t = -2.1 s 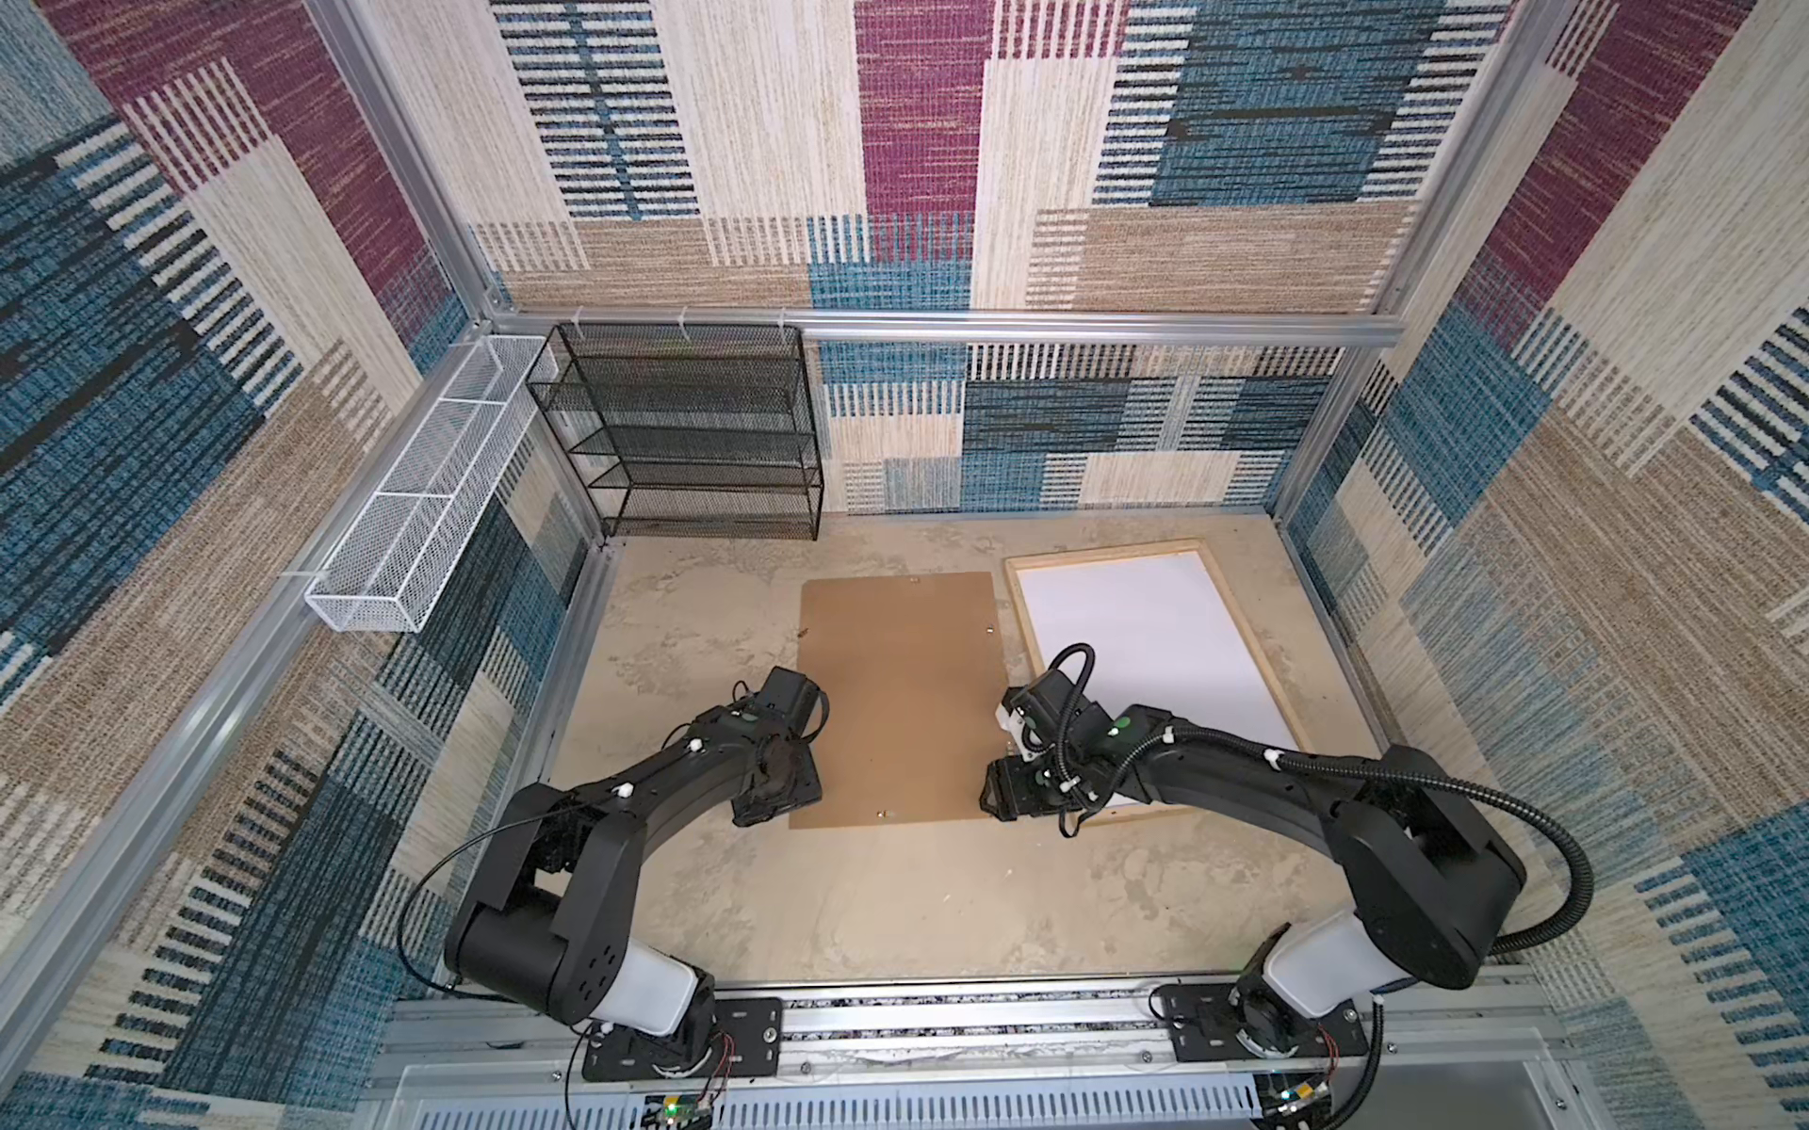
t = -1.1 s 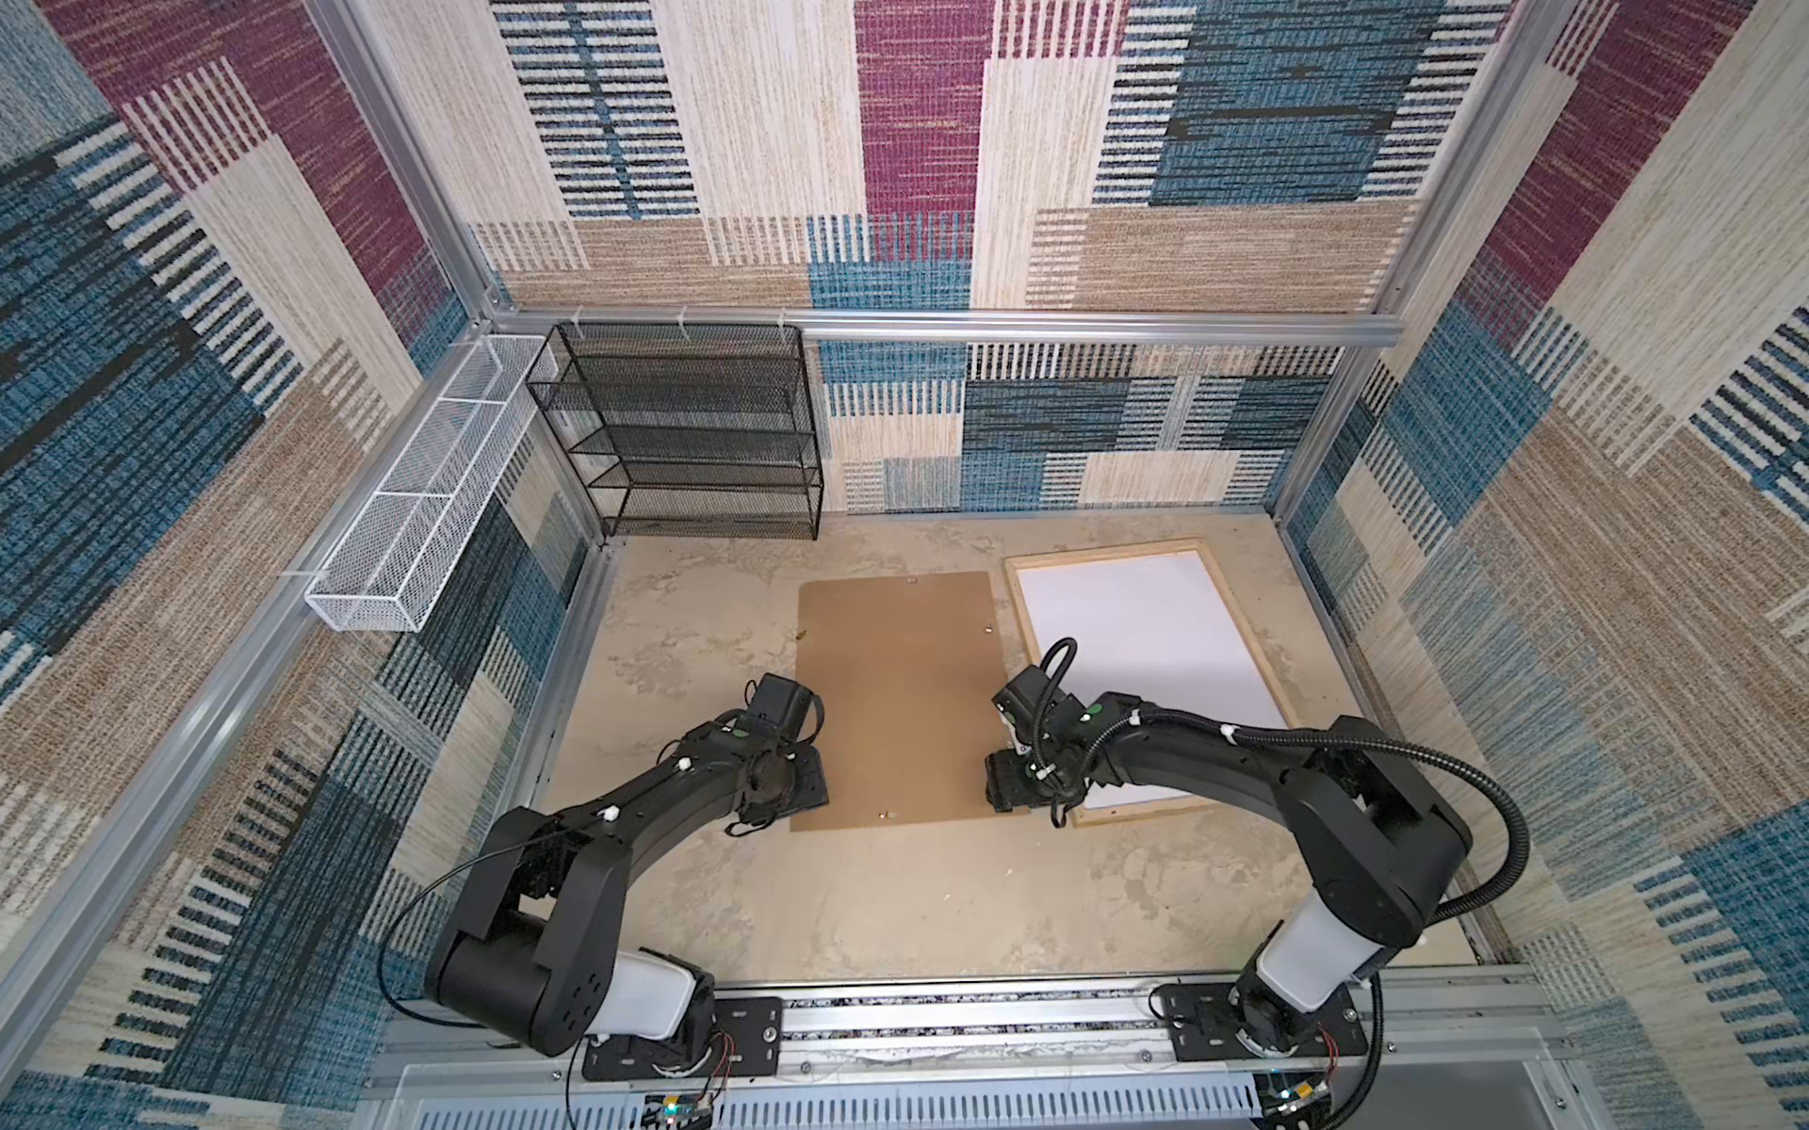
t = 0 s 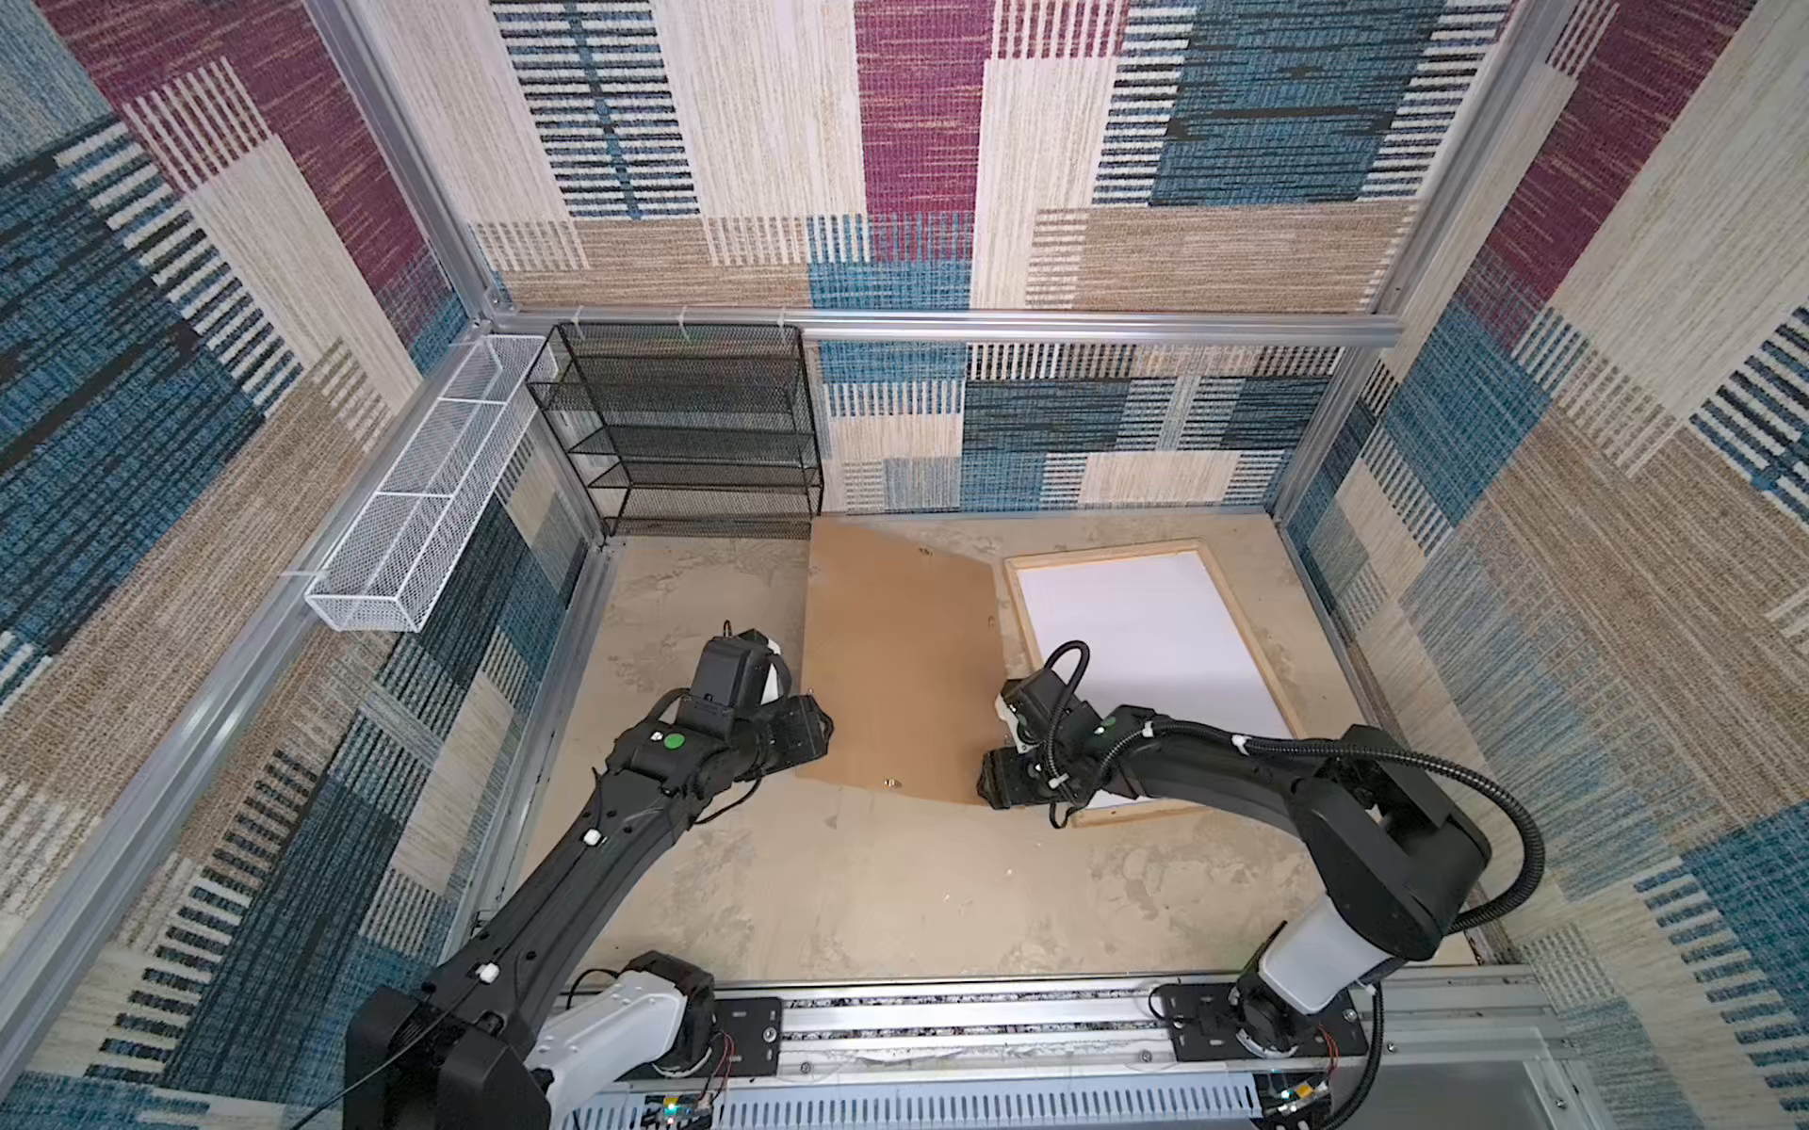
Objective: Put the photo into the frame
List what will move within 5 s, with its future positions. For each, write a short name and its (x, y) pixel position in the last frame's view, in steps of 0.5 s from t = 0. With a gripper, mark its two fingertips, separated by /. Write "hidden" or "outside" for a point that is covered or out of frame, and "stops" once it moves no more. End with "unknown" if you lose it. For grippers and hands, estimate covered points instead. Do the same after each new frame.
brown backing board: (902, 661) (913, 644) (925, 640) (933, 635) (935, 634) (933, 636) (910, 628) (927, 599) (968, 568) (986, 564) (983, 586)
wooden frame with white sheet: (1150, 672) (1150, 672) (1158, 672) (1162, 672) (1162, 672) (1162, 672) (1166, 672) (1167, 672) (1167, 672) (1161, 672) (1107, 670)
robot's left gripper: (800, 737)/(834, 726) (813, 712)/(845, 701) (830, 694)/(859, 684) (855, 700)/(879, 689) (858, 701)/(868, 696) (853, 701)/(855, 700) (823, 682)/(826, 682) (842, 660)/(844, 660) (867, 630)/(869, 629) (881, 634)/(882, 633) (883, 644)/(884, 643)
robot's right gripper: (979, 795)/(1019, 790) (966, 798)/(1004, 792) (966, 803)/(1001, 796) (959, 809)/(992, 800) (968, 807)/(999, 797) (969, 797)/(1000, 787) (1006, 681)/(1044, 676) (1133, 602)/(1178, 615) (1254, 633)/(1306, 658) (1246, 649)/(1282, 669) (1208, 666)/(1223, 673)

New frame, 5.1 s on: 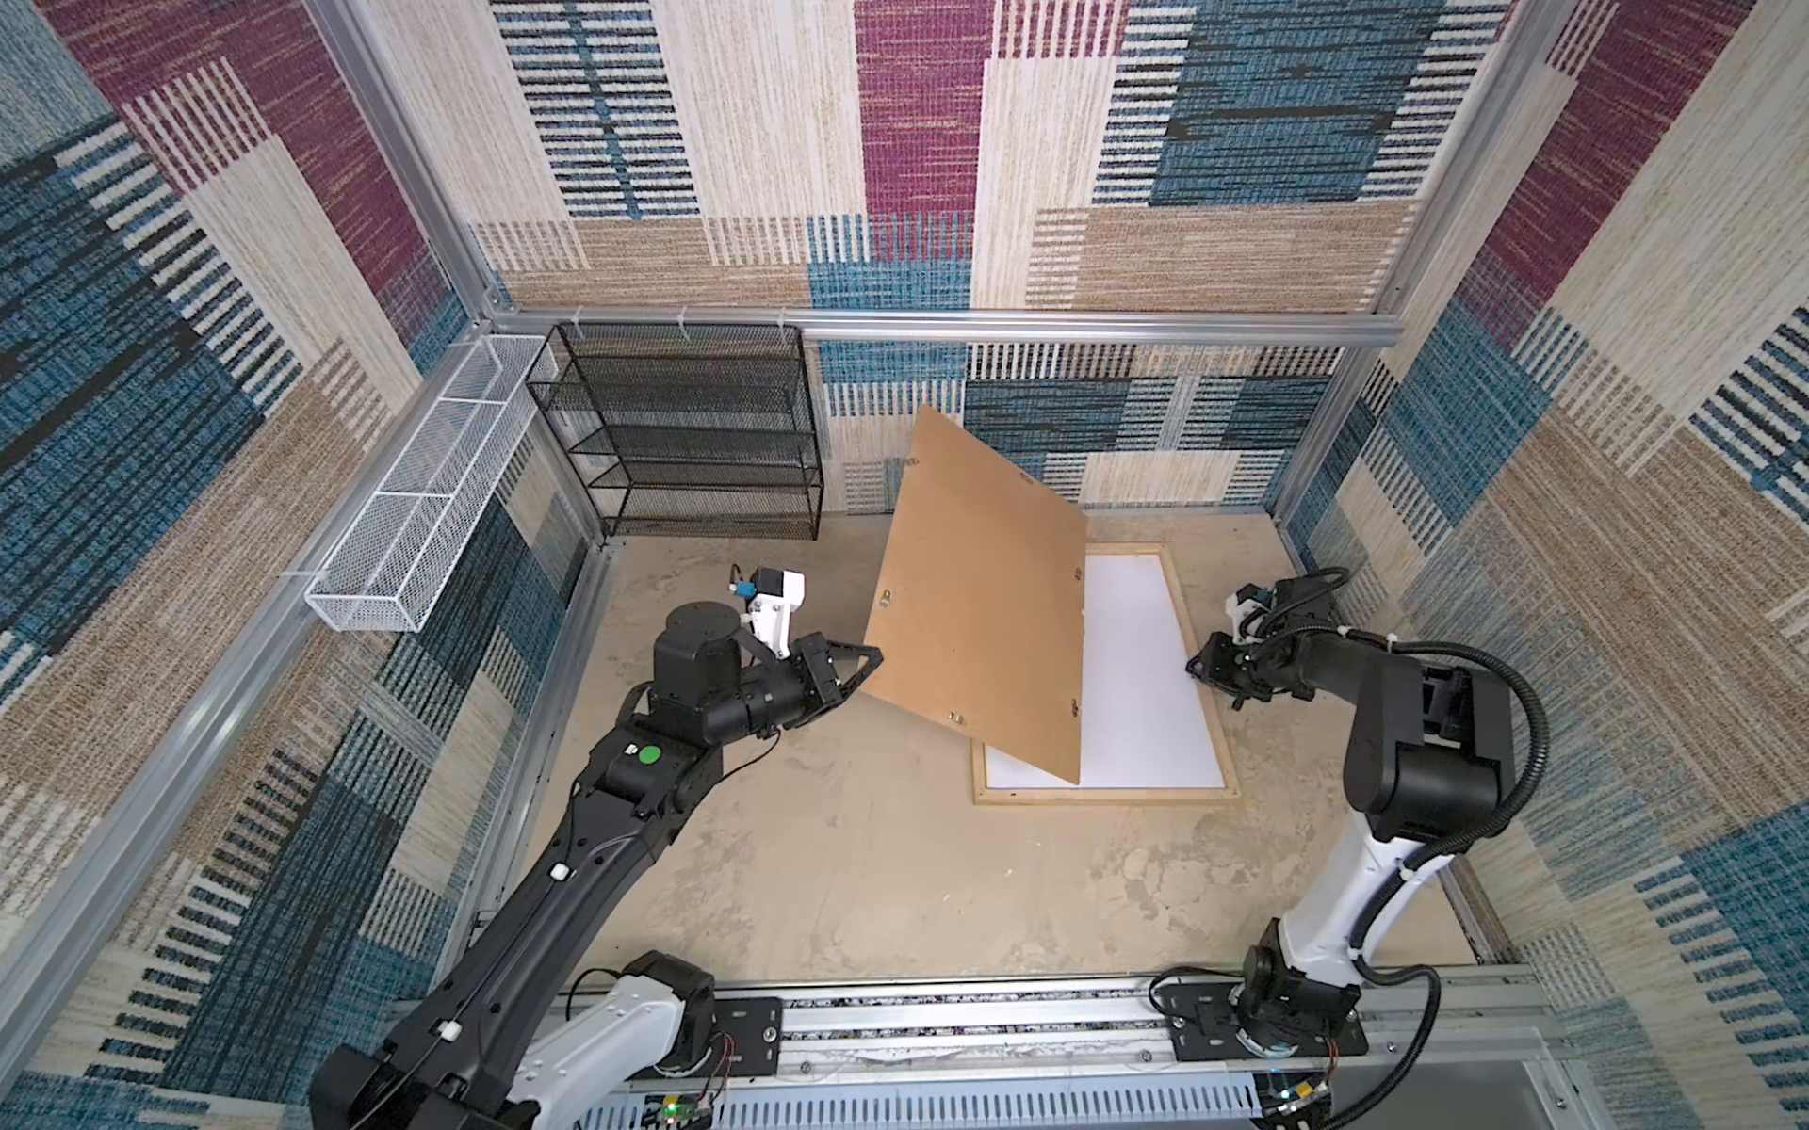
brown backing board: (981, 593) (946, 626) (941, 641) (935, 650) (942, 653) (941, 651) (933, 650) stops
wooden frame with white sheet: (1088, 670) (1022, 673) (970, 684) (949, 684) (947, 684) (939, 682) stops
robot's left gripper: (876, 654)/(878, 653) (855, 684)/(857, 682) (851, 702)/(853, 701) (849, 714)/(851, 713) (855, 718)/(856, 717) (860, 715)/(862, 713) (852, 732)/(854, 731) (850, 735)/(852, 734) (855, 730)/(857, 730) (844, 749)/(866, 741) (830, 747)/(860, 736)
robot's right gripper: (1189, 667)/(1202, 673) (1127, 683)/(1136, 685) (1073, 681)/(1081, 684) (1054, 689)/(1062, 692) (1053, 688)/(1062, 691) (1045, 685)/(1057, 688) (1041, 679)/(1047, 680) stops

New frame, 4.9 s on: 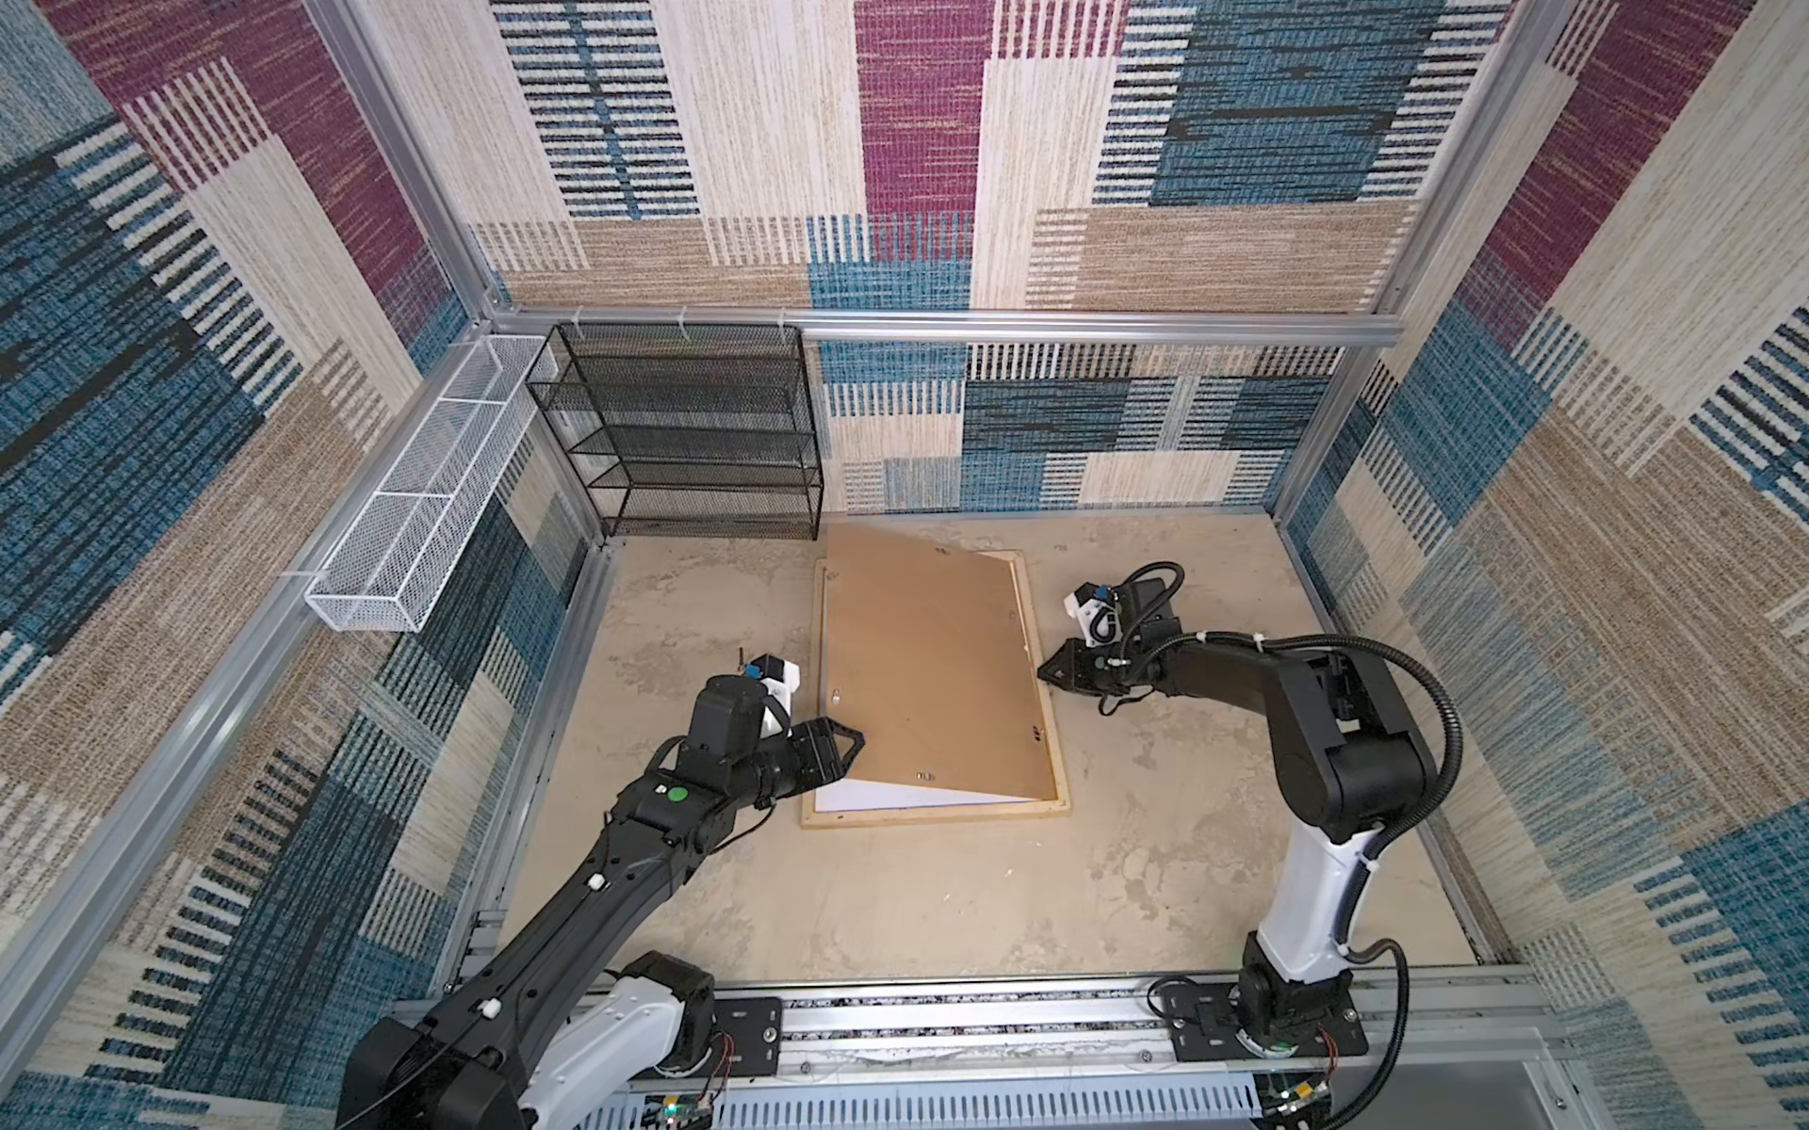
brown backing board: (930, 661) (930, 661) (931, 663) (935, 674) (936, 675) (936, 675) (941, 681) (978, 726) (985, 750) stops
wooden frame with white sheet: (930, 681) (930, 681) (933, 680) (935, 675) (936, 675) (936, 675) (941, 681) (978, 726) (985, 750) stops
robot's left gripper: (831, 749)/(861, 738) (831, 728)/(863, 717) (827, 720)/(861, 711) (822, 705)/(857, 697) (801, 733)/(828, 727) (806, 664)/(830, 659) (818, 654)/(826, 653) (849, 703)/(856, 701) (850, 737)/(859, 734) stops
robot's right gripper: (1039, 674)/(1046, 676) (1038, 675)/(1047, 677) (1036, 679)/(1049, 682) (1035, 679)/(1051, 682) (1036, 670)/(1052, 673) (1042, 661)/(1059, 662) (1049, 666)/(1065, 666) (1021, 678)/(1034, 680) (932, 689)/(937, 689) (878, 705)/(878, 705) (869, 701)/(869, 701)

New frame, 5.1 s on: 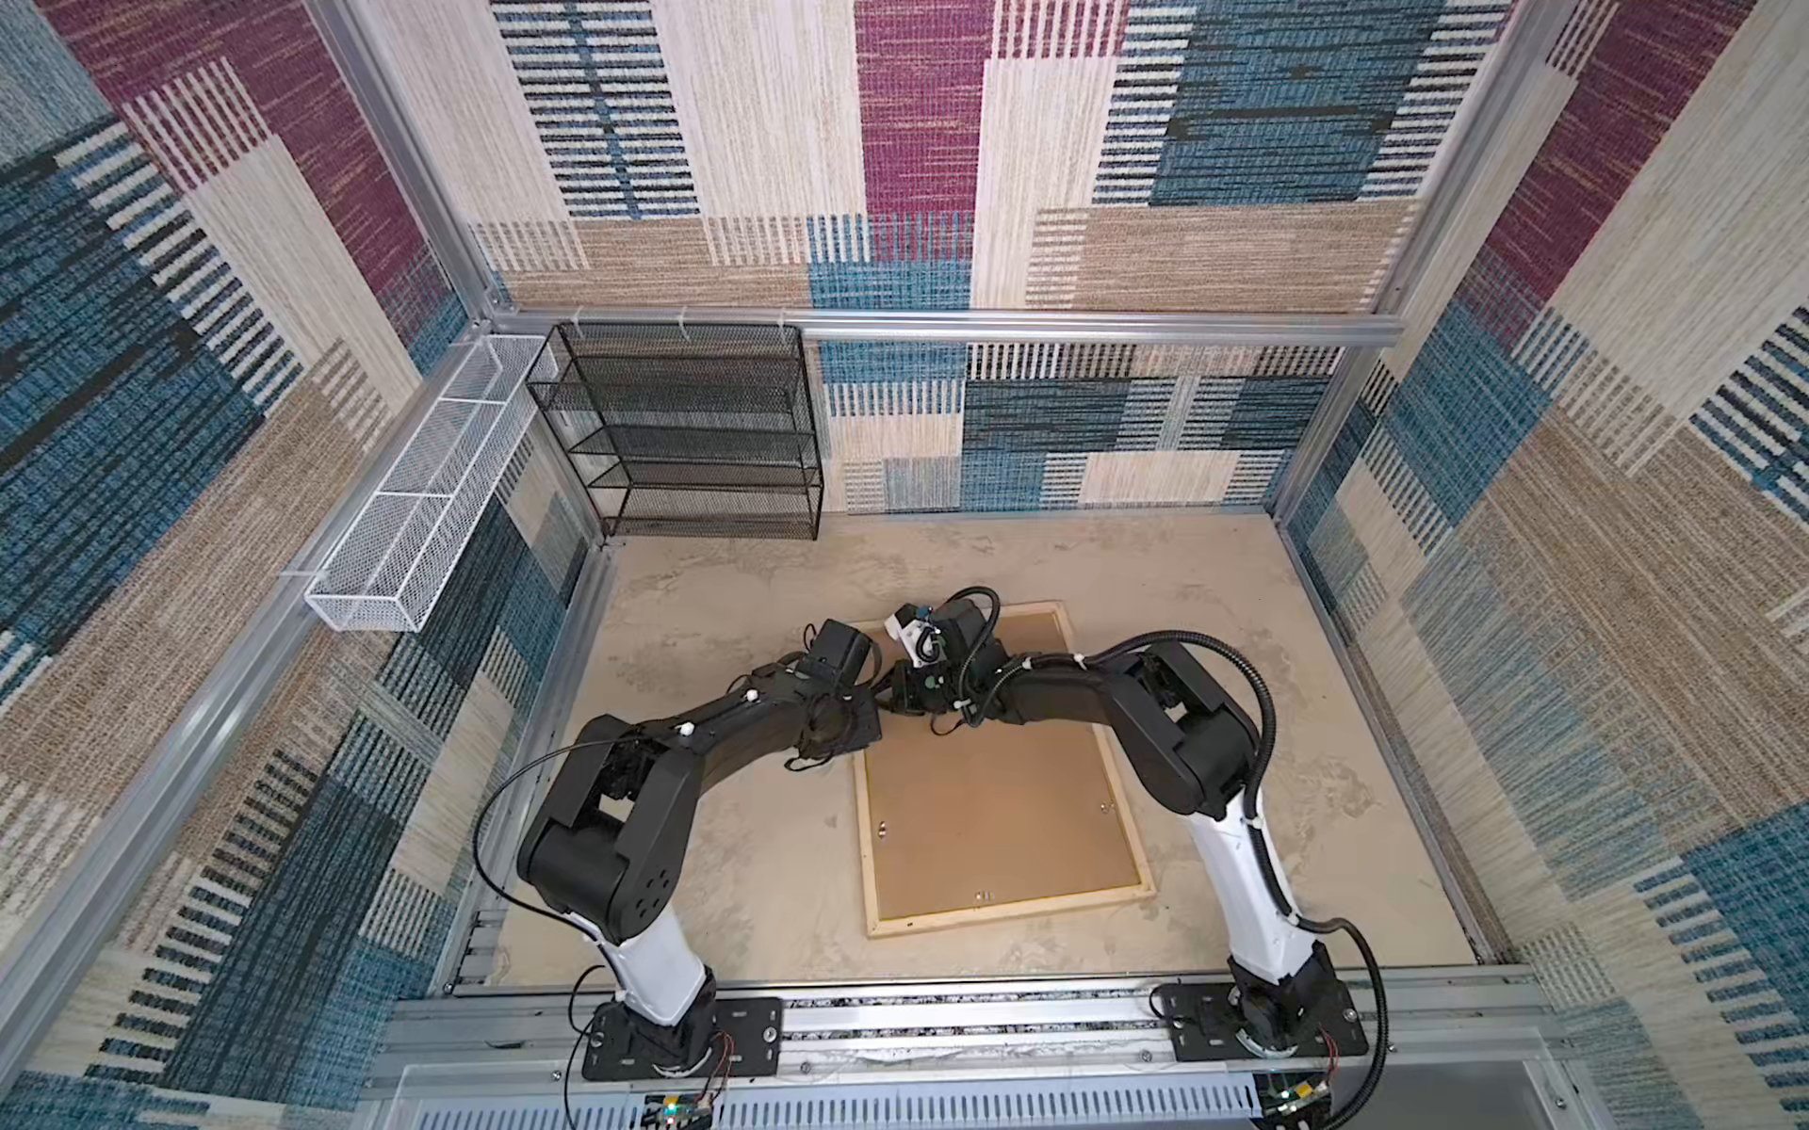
brown backing board: (986, 760) (986, 760) (983, 753) (981, 746) (982, 732) (987, 721) (993, 711) stops
wooden frame with white sheet: (986, 760) (986, 760) (983, 753) (981, 746) (982, 732) (987, 721) (993, 711) stops
robot's left gripper: (853, 740)/(862, 738) (855, 740)/(863, 738) (853, 733)/(862, 731) (855, 726)/(863, 724) (860, 709)/(868, 706) (868, 686)/(880, 682) (859, 729)/(872, 726) (880, 783)/(889, 782) stops
robot's right gripper: (868, 698)/(868, 698) (863, 696)/(864, 696) (871, 689)/(871, 689) (862, 682)/(863, 682) (876, 684)/(876, 684) (917, 710)/(917, 710) (932, 750)/(933, 750) (910, 776)/(911, 776) stops

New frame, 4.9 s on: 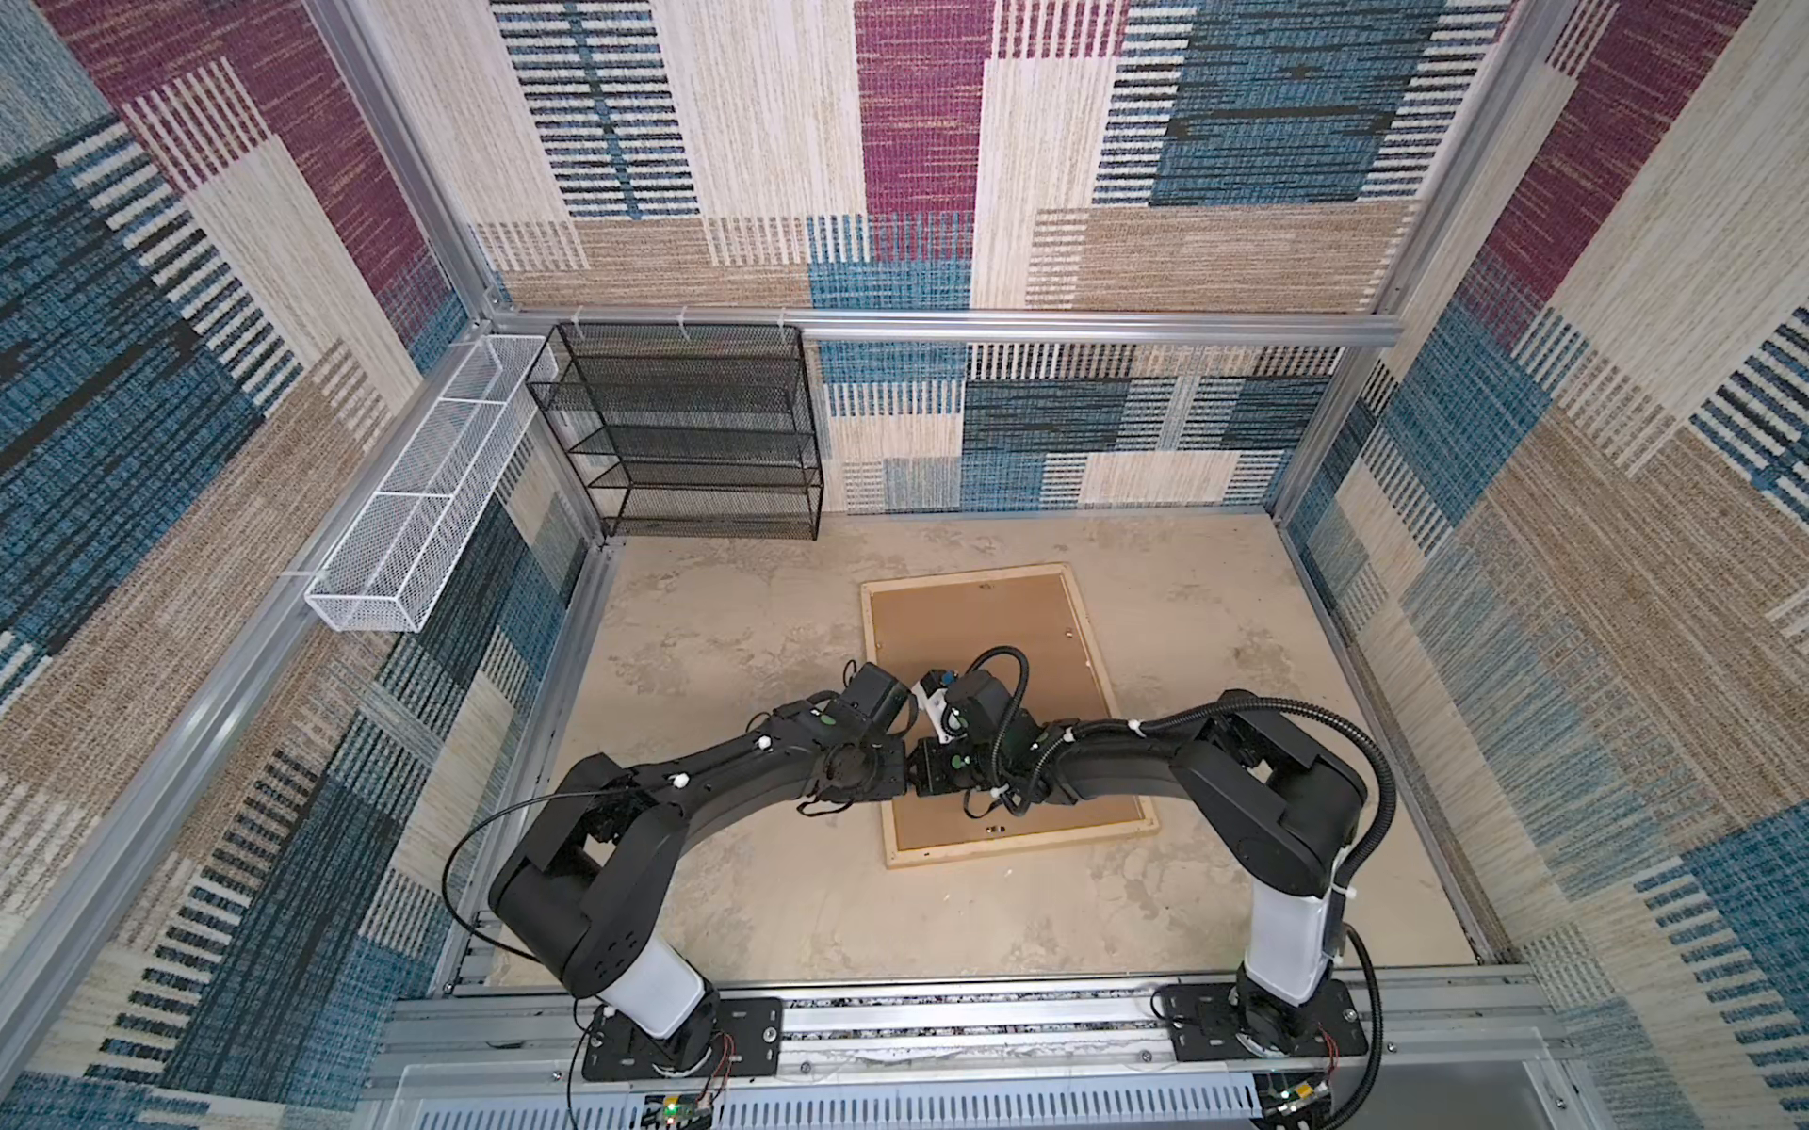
robot's left gripper: (881, 785)/(890, 784) (881, 787)/(891, 787) (881, 792)/(891, 791) (880, 792)/(893, 790) (879, 793)/(889, 792) (879, 795)/(888, 793) (879, 794)/(888, 793) (876, 780)/(893, 780) (875, 809)/(895, 811) (910, 875)/(927, 876) (883, 849)/(900, 846)
robot's right gripper: (901, 773)/(901, 773) (893, 773)/(893, 773) (893, 774)/(894, 774) (894, 771)/(894, 771) (906, 768)/(907, 768) (896, 769)/(897, 769) (895, 766)/(896, 766) (964, 624)/(983, 625) (974, 567)/(1012, 560) (970, 571)/(1005, 559) (1034, 577)/(1066, 572)

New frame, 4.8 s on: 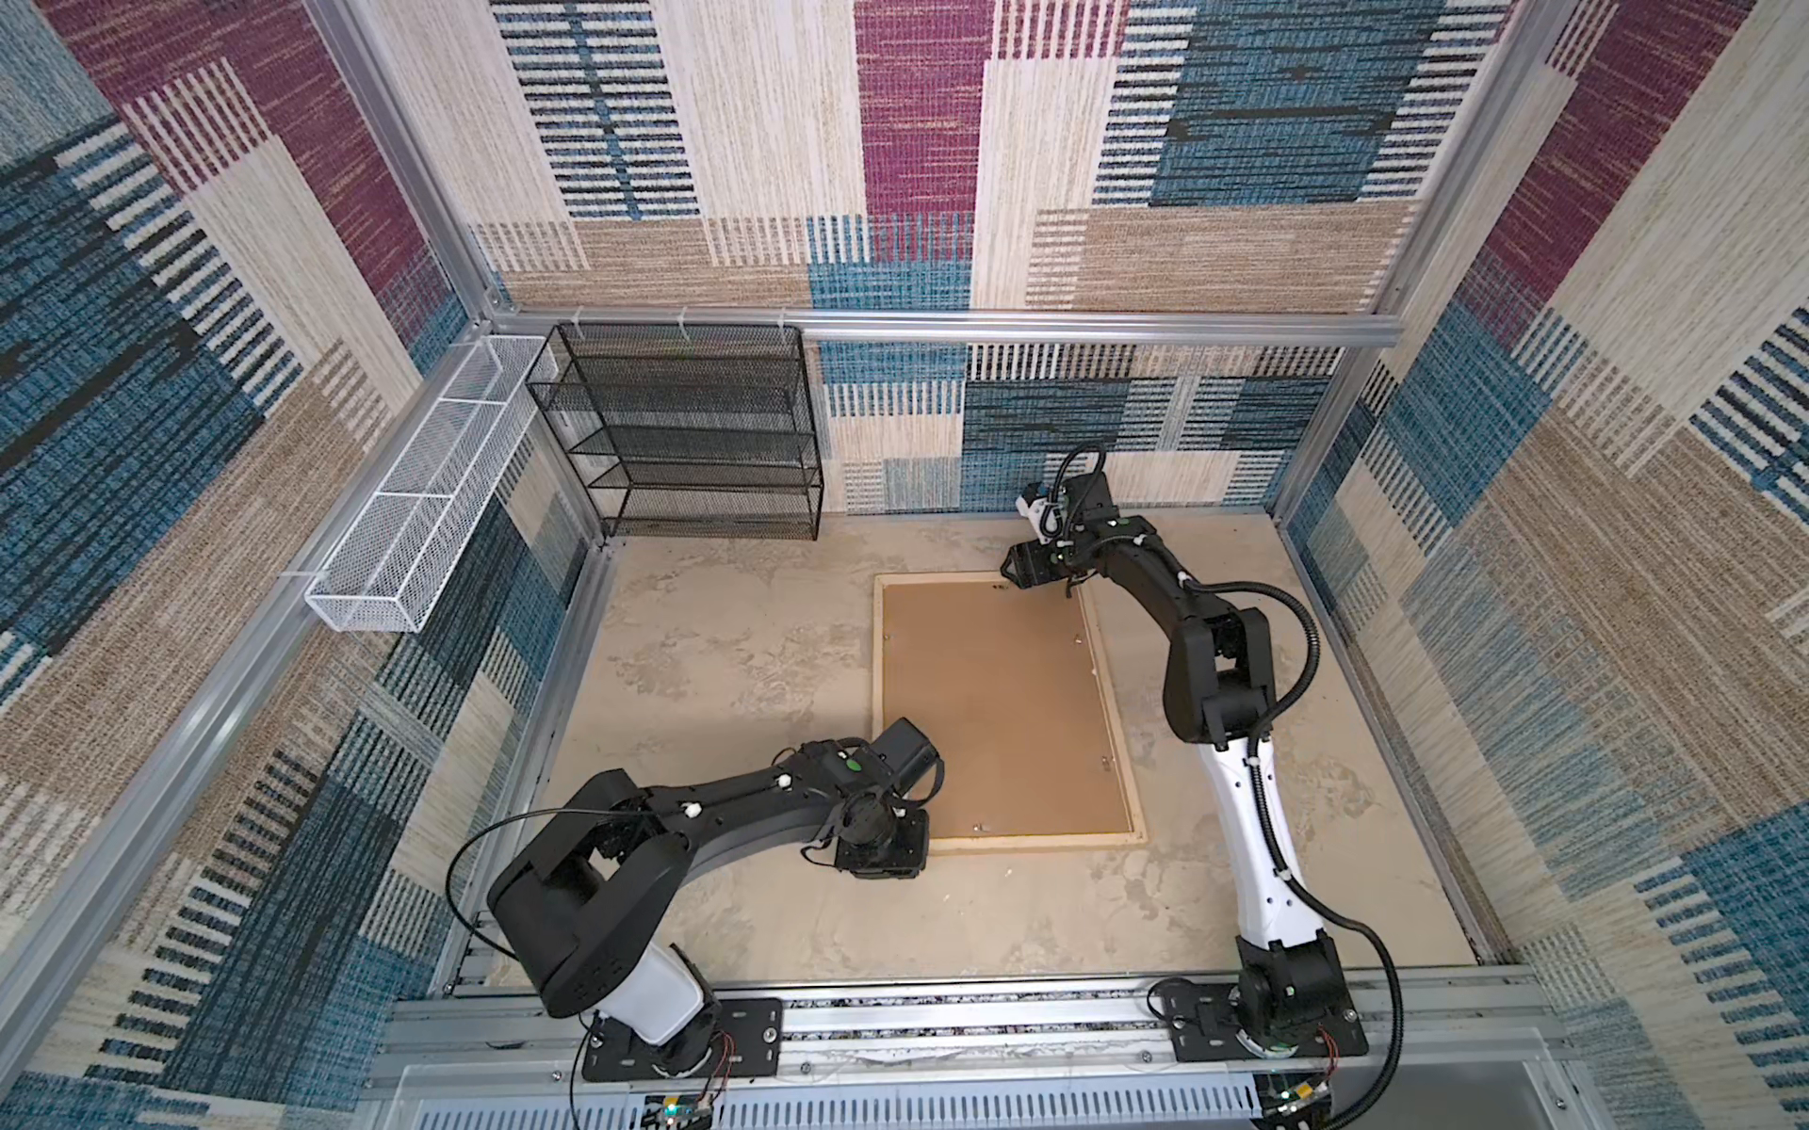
robot's left gripper: (897, 870)/(914, 869) (852, 796)/(870, 793) (827, 715)/(848, 713) (855, 726)/(874, 724) (853, 726)/(871, 725) (854, 732)/(867, 731) (866, 721)/(875, 721) stops
robot's right gripper: (1006, 571)/(1040, 562) (1095, 614)/(1130, 614) (1131, 667)/(1167, 673) (1131, 643)/(1165, 649) (1074, 653)/(1105, 656) (1020, 666)/(1047, 666) (952, 685)/(971, 686) (895, 676)/(909, 679) (871, 681)/(887, 688) stops

